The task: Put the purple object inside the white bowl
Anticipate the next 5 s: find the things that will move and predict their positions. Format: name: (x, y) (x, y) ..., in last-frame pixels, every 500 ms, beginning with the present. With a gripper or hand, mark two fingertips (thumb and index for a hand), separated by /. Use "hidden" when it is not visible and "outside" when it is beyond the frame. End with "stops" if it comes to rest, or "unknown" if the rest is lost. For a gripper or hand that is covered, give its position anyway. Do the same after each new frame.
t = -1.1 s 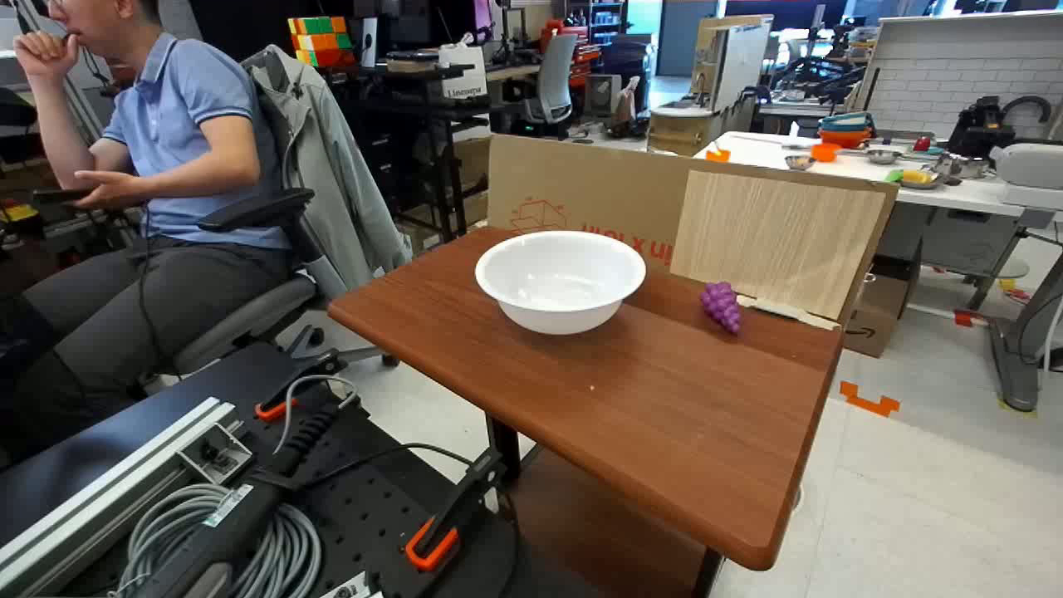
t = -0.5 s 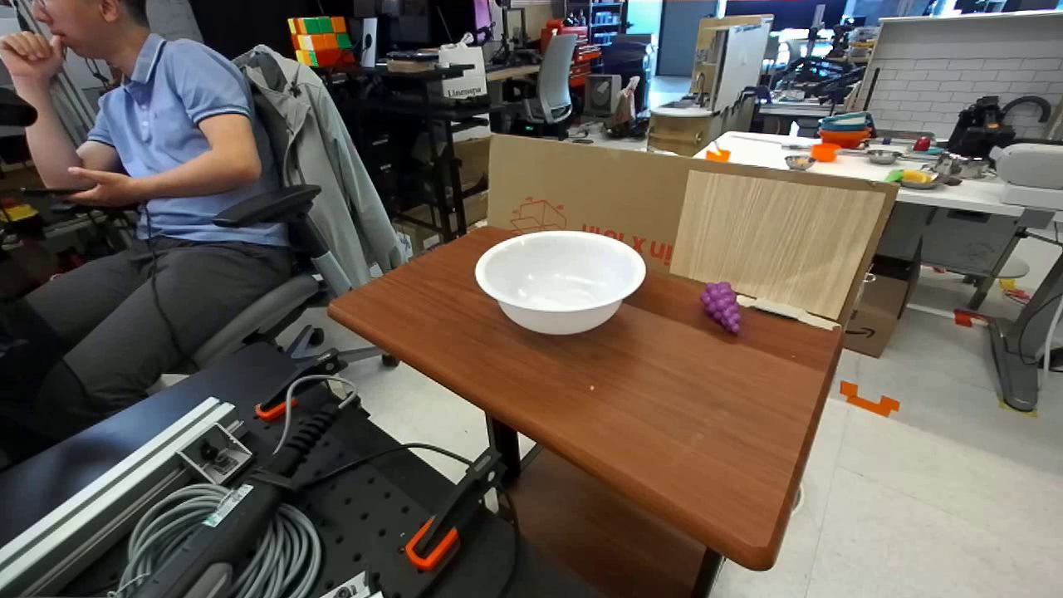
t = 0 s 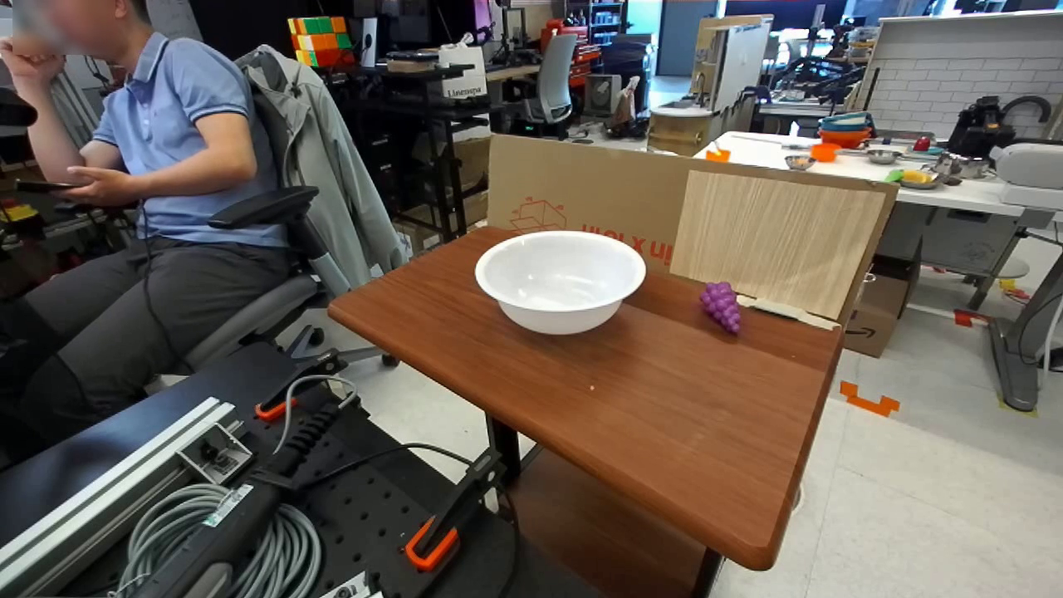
human hand on the left: (60, 48)/(50, 42) (50, 78)/(39, 75) (40, 108)/(27, 108) (32, 128)/(19, 130) (29, 128)/(16, 132) (29, 106)/(25, 115) (55, 88)/(53, 90) (93, 76)/(89, 66) (121, 67)/(114, 48) stops
human hand on the right: (68, 168)/(51, 193) (73, 156)/(52, 177) (78, 144)/(53, 162) (81, 137)/(52, 152) (79, 138)/(50, 153) (80, 146)/(51, 155) (86, 151)/(58, 160) (92, 154)/(69, 165) (97, 156)/(76, 169) stops
gripper: outside outside (774, 1)/outside (928, 30)/(778, 24) (937, 48)/(792, 43) (930, 60)/(787, 52) (963, 39)/(830, 55) (876, 96)/(771, 114) (860, 114)/(748, 111) (807, 169)/(711, 160) (792, 226)/(703, 221)

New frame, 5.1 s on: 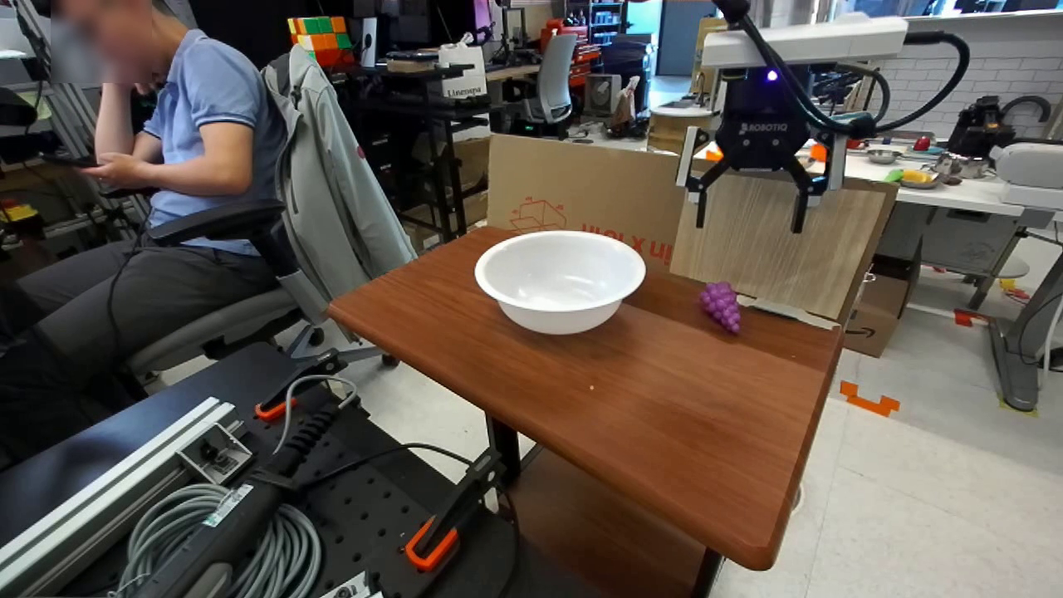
purple toy grapes: (719, 306) (719, 306) (719, 306) (719, 306) (719, 306) (719, 306) (725, 307) (731, 309) (728, 265) (652, 220) (555, 252)
human hand on the left: (120, 68)/(113, 50) (120, 68)/(113, 50) (120, 68)/(113, 50) (120, 68)/(113, 50) (119, 68)/(113, 50) (118, 68)/(111, 50) (90, 59)/(83, 43) (61, 49)/(53, 35) stops
gripper: (793, 234)/(705, 230) (801, 282)/(714, 280) (793, 291)/(711, 291) (776, 290)/(699, 296) (774, 262)/(706, 275) (768, 274)/(702, 289) (755, 291)/(701, 304) (743, 300)/(713, 308) (750, 263)/(717, 272) (662, 201)/(632, 213) (559, 246)/(532, 257)

